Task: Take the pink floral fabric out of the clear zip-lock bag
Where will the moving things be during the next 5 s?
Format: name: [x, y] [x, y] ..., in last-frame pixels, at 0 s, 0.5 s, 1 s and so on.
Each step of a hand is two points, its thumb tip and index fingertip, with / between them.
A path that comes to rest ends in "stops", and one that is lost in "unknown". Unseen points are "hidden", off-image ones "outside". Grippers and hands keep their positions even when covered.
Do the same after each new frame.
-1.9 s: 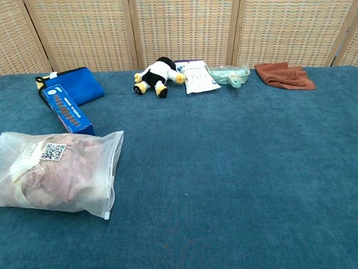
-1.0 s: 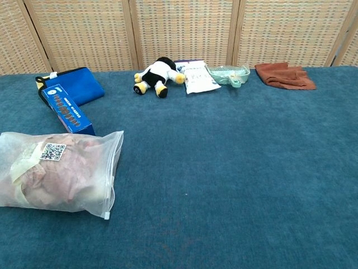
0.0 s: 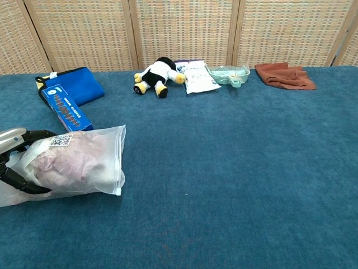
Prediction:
clear zip-lock bag: [60, 166] [64, 116] [110, 74] [173, 54] [220, 49] [242, 49] [248, 45] [248, 40] [250, 36] [254, 35] [248, 41]
pink floral fabric: [64, 164] [68, 112] [115, 67] [179, 46] [227, 41] [248, 41] [253, 37] [252, 32] [253, 28] [257, 28] [252, 35]
left robot hand: [51, 190]/[60, 136] [65, 140]/[62, 87] [112, 97]/[104, 39] [167, 77]/[160, 15] [208, 71]/[202, 11] [227, 71]/[222, 13] [231, 67]/[225, 11] [230, 59]/[222, 5] [232, 54]/[223, 1] [236, 53]/[227, 0] [230, 61]/[219, 7]
right robot hand: outside outside outside outside outside [328, 20]/[339, 0] [309, 27]/[320, 0] [300, 27]/[308, 0] [296, 27]/[300, 0] [290, 27]/[294, 0] [281, 29]/[283, 6]

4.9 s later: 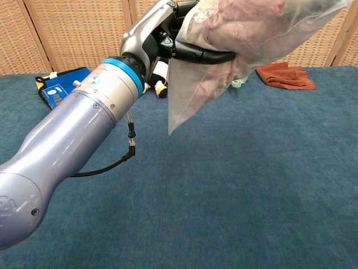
clear zip-lock bag: [253, 37] [231, 59] [242, 121] [250, 161] [251, 164] [249, 165] [249, 164] [248, 159] [221, 140] [138, 106] [45, 90]
pink floral fabric: [256, 30] [235, 54] [245, 118] [253, 159] [254, 162] [252, 162] [251, 162] [251, 158] [258, 137] [274, 116] [288, 134]
left robot hand: [235, 55]/[225, 2] [206, 83]/[198, 27] [147, 116]/[151, 52] [120, 149]/[139, 89] [154, 169]/[177, 131] [174, 171]/[189, 143] [181, 169]/[184, 155] [179, 161]/[178, 152] [152, 136]/[151, 129] [116, 106]/[116, 99] outside
right robot hand: [284, 21]/[286, 0] [267, 58]/[268, 31] [281, 120]/[272, 90] [293, 161]/[276, 129] [296, 166]/[279, 132] [293, 166]/[276, 133] [293, 166]/[276, 133] [296, 157]/[280, 129] [308, 133]/[295, 109] [327, 105]/[320, 83] [342, 104]/[333, 79]

